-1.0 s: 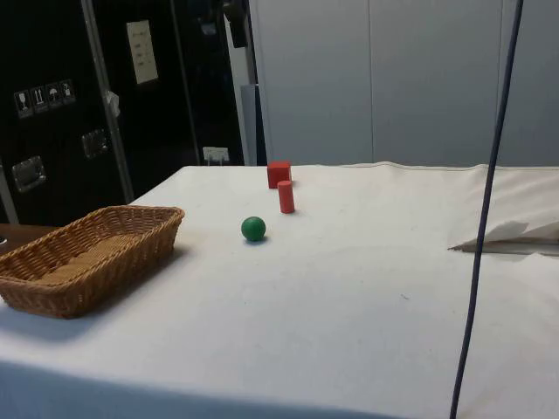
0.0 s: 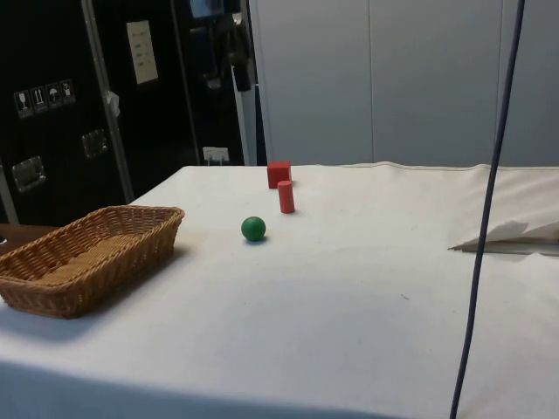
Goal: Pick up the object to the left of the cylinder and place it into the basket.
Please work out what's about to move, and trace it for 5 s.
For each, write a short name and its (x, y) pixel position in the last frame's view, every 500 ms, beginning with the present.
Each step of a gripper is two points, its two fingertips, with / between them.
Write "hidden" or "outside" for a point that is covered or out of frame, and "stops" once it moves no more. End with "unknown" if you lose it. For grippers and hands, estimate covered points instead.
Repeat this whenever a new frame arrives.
robot gripper: (218, 100)/(244, 88) (226, 124)/(251, 117) (235, 158)/(257, 144) (240, 183)/(259, 162) (240, 198)/(259, 175) (238, 214)/(258, 190) (240, 226)/(260, 201) (242, 233)/(262, 209) (242, 240)/(260, 217) (246, 239)/(259, 222) (240, 231)/(252, 217)

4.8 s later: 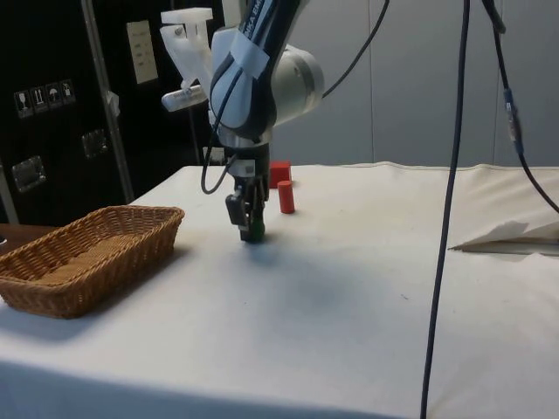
green ball: (252, 229) (237, 211) (219, 197) (194, 188) (168, 186) (141, 191) (119, 214) (118, 229) (117, 241) (116, 242) (112, 242)
robot gripper: (247, 238)/(258, 224) (230, 221)/(242, 205) (211, 208)/(224, 191) (186, 199)/(199, 183) (160, 196)/(173, 181) (133, 201)/(147, 186) (111, 225)/(125, 209) (107, 239)/(124, 220) (103, 250)/(124, 228) (100, 247)/(125, 221) (104, 235)/(129, 210)

